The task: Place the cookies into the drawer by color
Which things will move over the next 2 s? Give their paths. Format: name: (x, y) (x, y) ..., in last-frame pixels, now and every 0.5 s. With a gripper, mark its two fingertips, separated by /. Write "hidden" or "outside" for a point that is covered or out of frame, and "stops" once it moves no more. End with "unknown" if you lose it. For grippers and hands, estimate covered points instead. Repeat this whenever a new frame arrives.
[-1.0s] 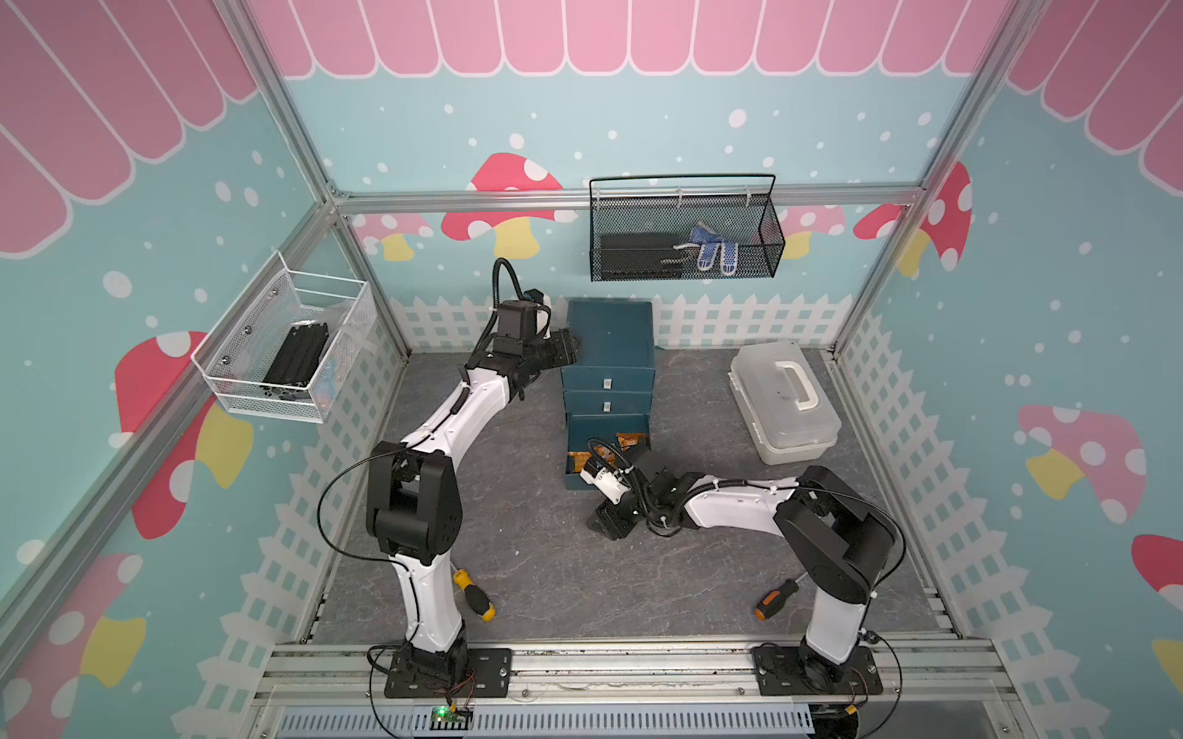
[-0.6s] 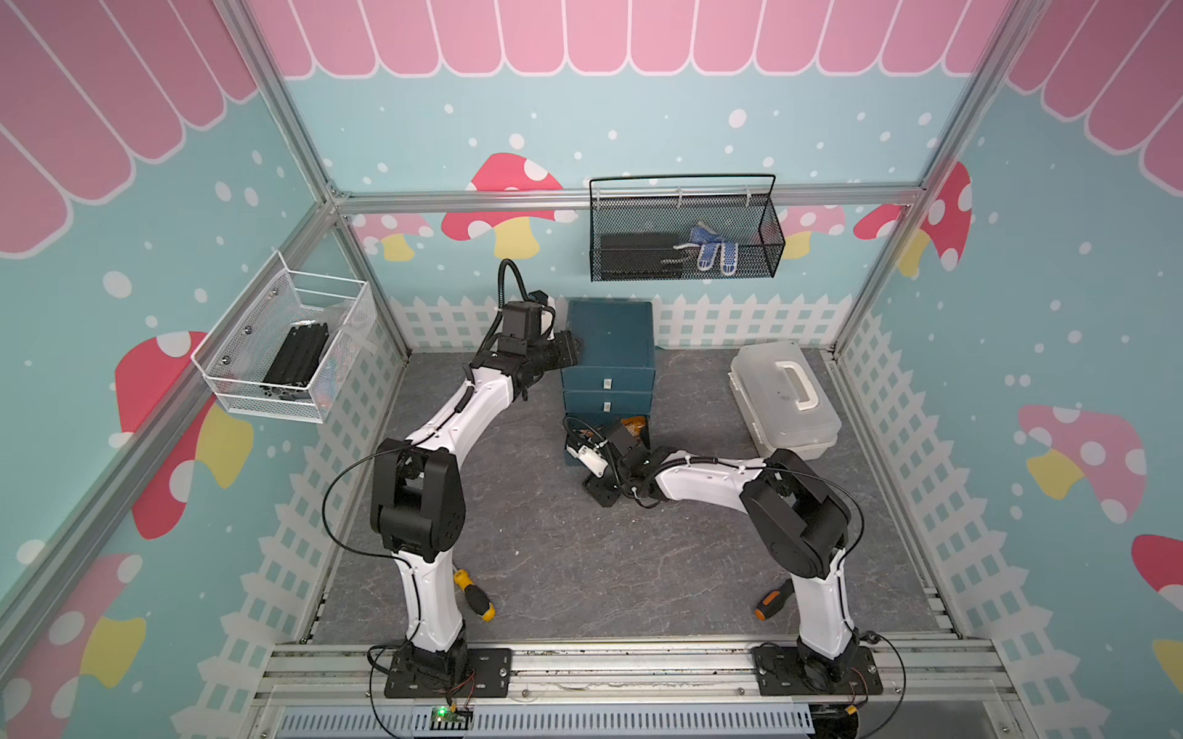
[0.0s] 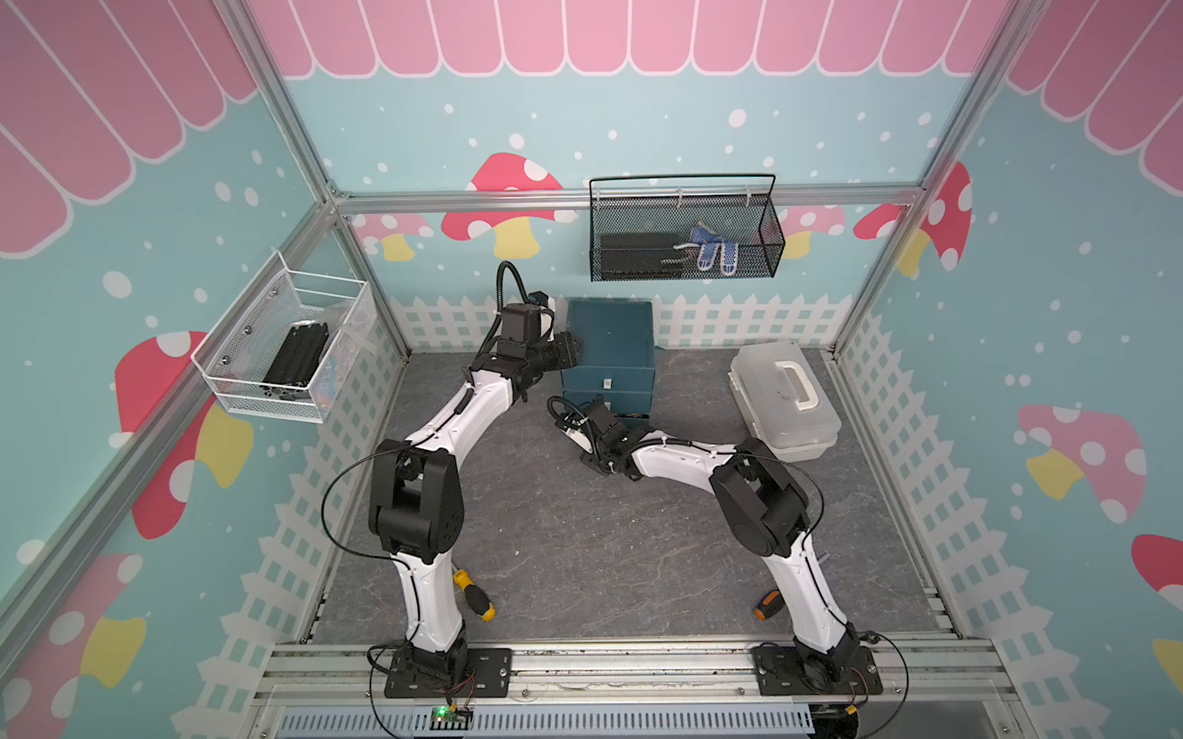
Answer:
left gripper: (573, 342)/(575, 358) (575, 342)/(577, 358) (577, 364)/(579, 382) (449, 460)/(505, 451) (429, 464)/(492, 453)
right gripper: (582, 458)/(588, 451) (580, 454)/(586, 447) (580, 471)/(588, 462) (697, 473)/(756, 447) (756, 469)/(817, 464)

